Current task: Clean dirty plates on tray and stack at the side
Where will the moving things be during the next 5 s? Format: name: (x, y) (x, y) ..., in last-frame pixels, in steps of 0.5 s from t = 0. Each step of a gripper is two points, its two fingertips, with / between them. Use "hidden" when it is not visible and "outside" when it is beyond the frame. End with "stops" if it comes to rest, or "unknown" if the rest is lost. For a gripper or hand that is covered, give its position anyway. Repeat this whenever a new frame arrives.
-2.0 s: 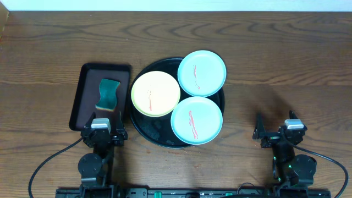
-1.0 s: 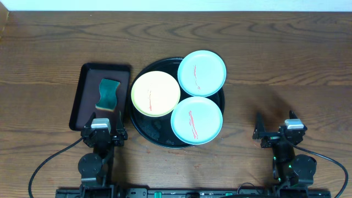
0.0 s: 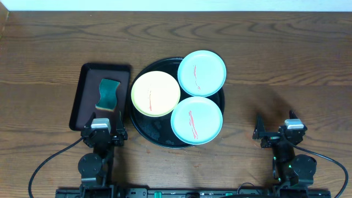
robot's left gripper: (96, 113)/(119, 112) (96, 113)/(119, 112) (96, 113)/(119, 112) (96, 113)/(119, 112) (96, 113)/(119, 112) (100, 112)/(123, 113) (99, 101)/(122, 102) (96, 84)/(120, 85) (99, 79)/(122, 80) (99, 79)/(122, 79) (71, 86)/(95, 80)
robot's right gripper: (258, 113)/(288, 111) (258, 113)/(288, 111) (258, 113)/(288, 111) (258, 113)/(288, 111) (259, 112)/(290, 110) (259, 111)/(290, 108) (264, 97)/(297, 94) (260, 74)/(291, 72) (255, 65)/(284, 62) (243, 65)/(265, 63) (215, 53)/(235, 50)

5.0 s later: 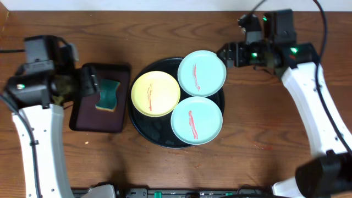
green sponge: (108, 95) (108, 95) (108, 95) (108, 95) (108, 95) (108, 95) (108, 95) (108, 96) (107, 97) (107, 95) (104, 86)
robot's left gripper: (71, 86)/(95, 80) (73, 89)/(95, 81) (74, 84)/(95, 77) (74, 84)/(95, 77) (74, 84)/(95, 77) (78, 87)/(96, 82) (94, 90)/(110, 88) (103, 97)/(113, 95) (107, 95)/(108, 95) (103, 96)/(105, 95) (102, 86)/(103, 86)
robot's right gripper: (215, 53)/(235, 50) (185, 52)/(195, 49) (180, 81)/(190, 81) (176, 94)/(182, 94) (178, 95)/(181, 95) stops

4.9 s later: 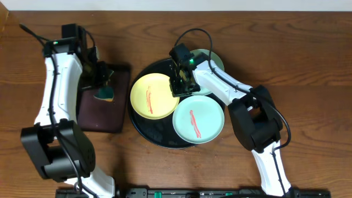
green sponge: (105, 86) (103, 86) (132, 84) (144, 90) (150, 95) (150, 95) (146, 93) (142, 90) (152, 97) (160, 100) (155, 98)
robot's left gripper: (102, 85)/(104, 85) (101, 85)/(103, 85) (131, 83)/(133, 83) (148, 95)/(149, 95) (161, 100)/(162, 100) (152, 98)/(153, 98) (142, 97)/(143, 97) (140, 89)/(141, 89) (156, 102)/(158, 102) (157, 99)/(159, 99) (140, 94)/(141, 94)

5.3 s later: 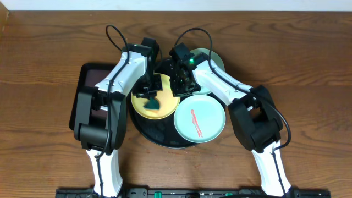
green sponge: (153, 96) (153, 89) (149, 91) (153, 93) (144, 95) (140, 89) (111, 83) (100, 85) stops
yellow plate: (156, 96) (156, 96) (156, 97) (156, 97) (156, 97) (156, 97) (155, 100) (156, 97) (164, 91) (165, 82) (164, 70)
light green plate: (200, 119) (200, 119) (200, 118) (201, 117) (201, 117) (201, 117) (203, 116) (204, 113) stops
light green plate: (200, 71) (200, 71) (199, 71) (199, 70) (199, 70) (199, 70) (196, 70) (192, 68) stops
robot's left gripper: (153, 99)/(154, 98) (151, 88)/(153, 88) (148, 97)/(149, 96) (149, 87)/(150, 86) (157, 101)/(158, 101) (142, 89)/(143, 89) (103, 79)/(104, 78) (94, 84)/(96, 84) stops
robot's right gripper: (180, 94)/(180, 94) (180, 94)/(180, 94) (180, 94)/(180, 94) (180, 94)/(180, 94) (180, 94)/(180, 94) (180, 94)/(180, 94) (178, 94)/(178, 94) (178, 91)/(178, 91) (186, 79)/(186, 79) (181, 75)/(181, 75) (184, 66)/(184, 66)

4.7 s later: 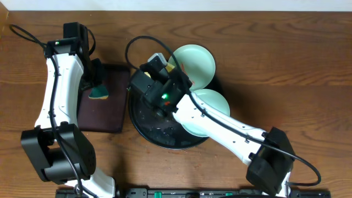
yellow plate: (164, 78) (164, 64) (168, 57) (179, 67) (225, 67) (252, 76) (250, 96) stops
robot's right gripper: (181, 72)/(181, 72) (186, 62)/(186, 62) (190, 58)/(190, 58) (187, 67)/(187, 67) (261, 59)/(261, 59) (283, 86)/(283, 86) (272, 98)/(277, 99) (258, 84)/(268, 87) (225, 100)/(238, 100) (220, 102)/(225, 101) (224, 105)/(224, 105)

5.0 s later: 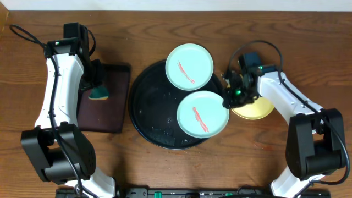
green sponge: (99, 86) (99, 86) (111, 86) (123, 86) (135, 86) (148, 95) (157, 104) (167, 113) (157, 98) (164, 109) (163, 102)
light green plate: (203, 114) (173, 105) (171, 108) (169, 111) (167, 113) (165, 110) (164, 108) (164, 108) (163, 102) stops
robot's left gripper: (95, 85)/(96, 84) (95, 85)/(96, 85) (95, 85)/(96, 85) (110, 85)/(111, 84) (133, 85)/(134, 85) (145, 93)/(146, 93) (153, 105)/(154, 104) (166, 114)/(167, 114) (152, 96)/(153, 96) (163, 109)/(164, 109) (160, 101)/(161, 101)
robot's right gripper: (224, 105)/(224, 105) (196, 99)/(196, 99) (188, 107)/(194, 107) (188, 105)/(195, 104) (190, 105)/(190, 105) (187, 104)/(187, 104) stops

